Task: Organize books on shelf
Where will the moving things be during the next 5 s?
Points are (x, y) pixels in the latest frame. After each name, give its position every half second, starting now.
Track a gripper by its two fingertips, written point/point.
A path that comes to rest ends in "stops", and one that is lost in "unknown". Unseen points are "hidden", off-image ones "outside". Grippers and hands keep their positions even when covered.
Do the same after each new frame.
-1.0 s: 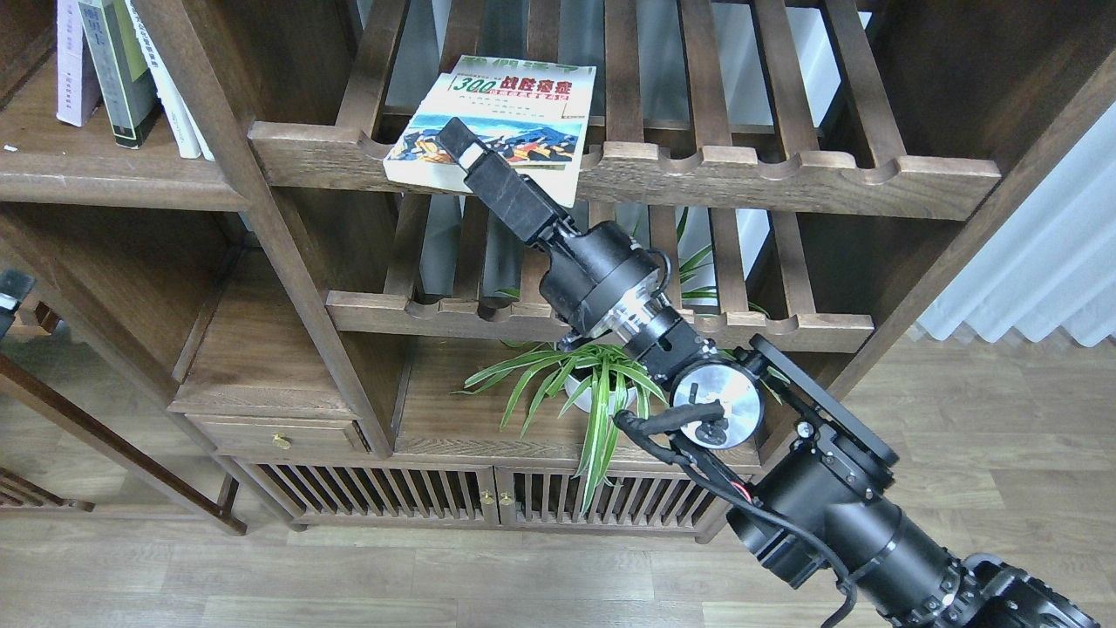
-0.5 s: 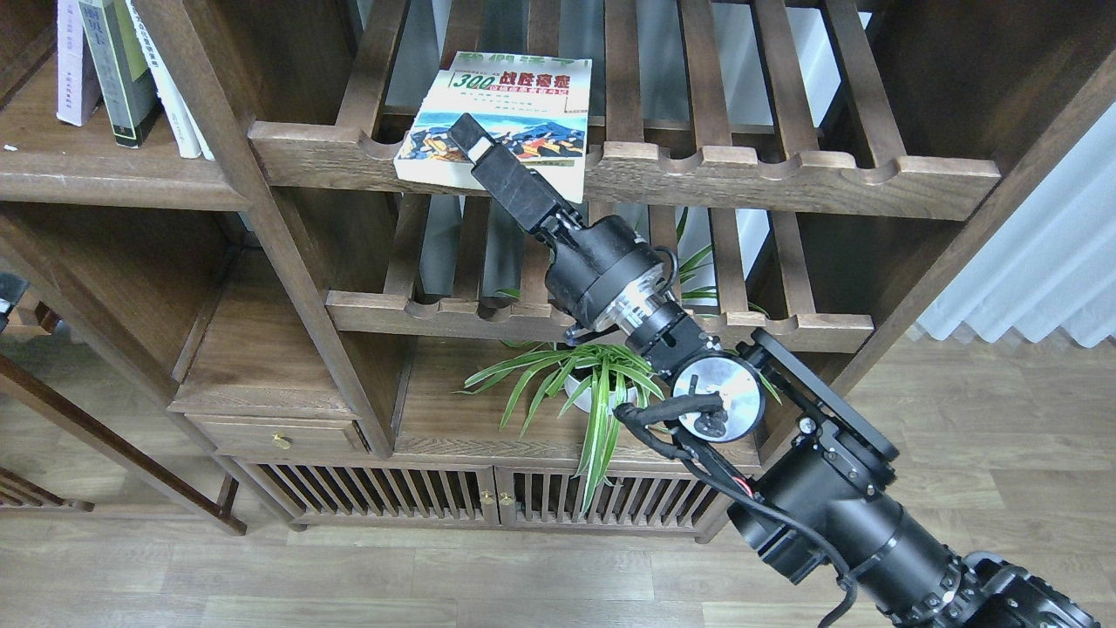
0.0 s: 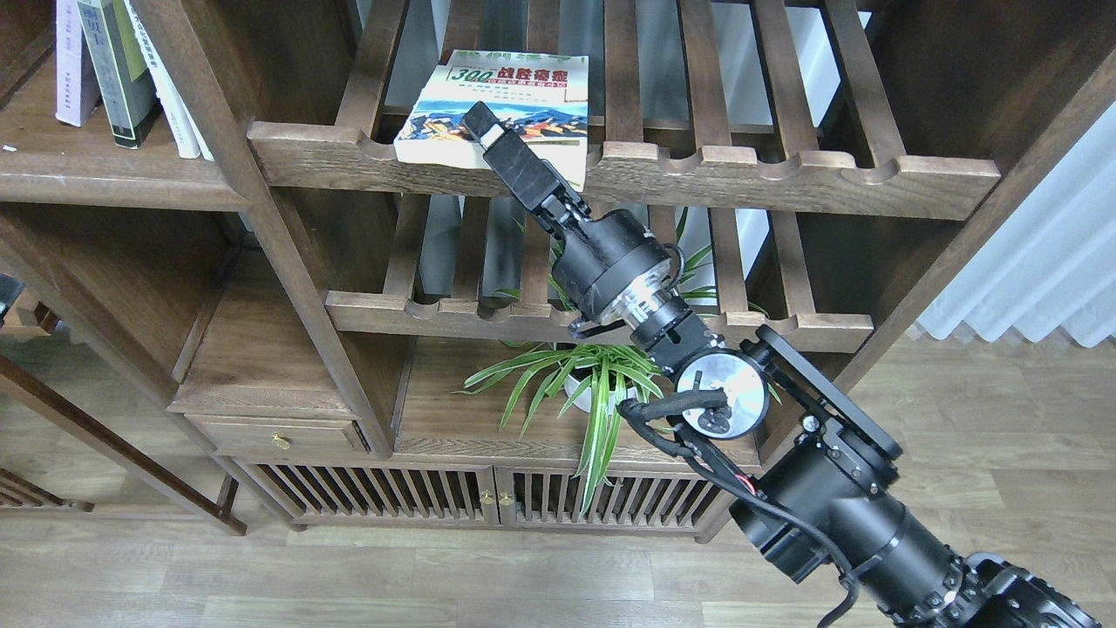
paperback book with colorful mountain cover: (499, 117) (494, 106) (467, 72) (492, 167) (537, 245) (560, 389) (531, 434) (505, 448) (509, 456) (507, 460) (441, 422)
robot's left gripper: outside/(67, 311) outside/(63, 311) outside/(62, 311) outside/(69, 315) (43, 292)/(133, 340) (190, 347)/(260, 397) (342, 399)/(400, 449) (428, 417)/(483, 466) (494, 429)/(511, 443) (482, 436)/(488, 441) (440, 413)/(446, 417)
robot's right gripper: (522, 104)/(475, 150) (495, 122)/(490, 127) (473, 105)/(468, 110) (509, 238)/(503, 243) (586, 397)/(580, 401) (579, 455)/(573, 460) (526, 482)/(521, 488) (486, 510)/(481, 516) (485, 513)/(478, 521) (546, 486)/(535, 498) (591, 452)/(532, 518)

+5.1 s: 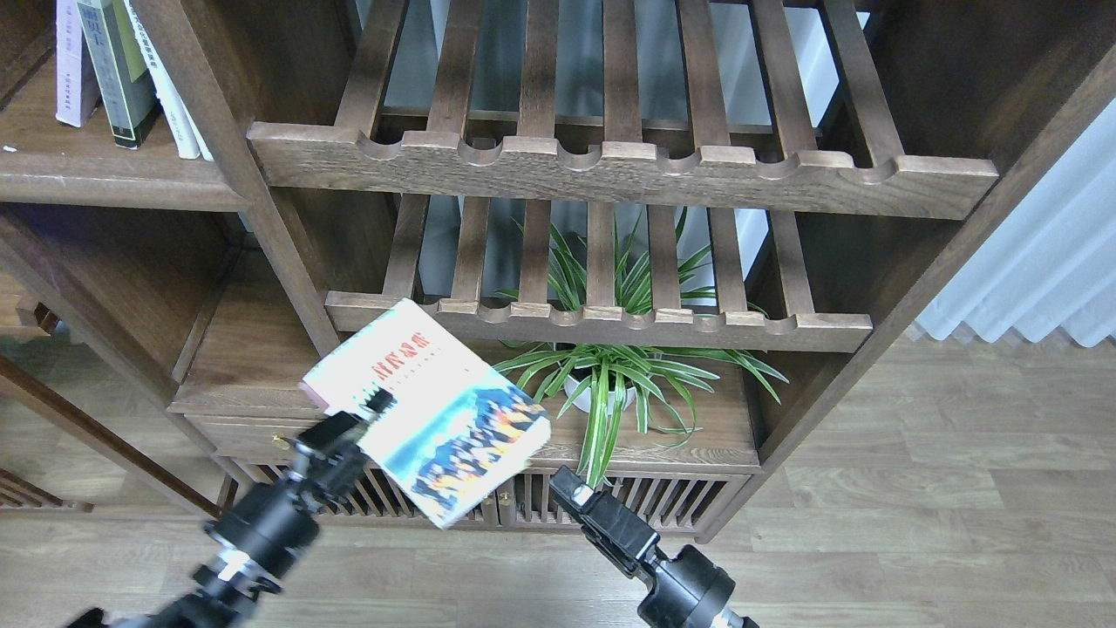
paperback book with colorful mountain cover: (425, 413) (274, 330) (177, 255) (8, 106) hidden (3, 7) hidden hidden (14, 2) (29, 61) (30, 64)
robot's left gripper: (417, 400)/(422, 404) (224, 289)/(231, 294) outside/(2, 120) outside outside outside outside outside outside outside outside
robot's right gripper: (592, 453)/(533, 519) (593, 463)/(536, 528) (595, 466)/(538, 531) (601, 463)/(543, 526) (603, 465)/(545, 529) (603, 465)/(545, 528) (603, 465)/(545, 528) (608, 462)/(550, 523) (609, 461)/(550, 523) (608, 460)/(549, 521) (616, 425)/(552, 479)

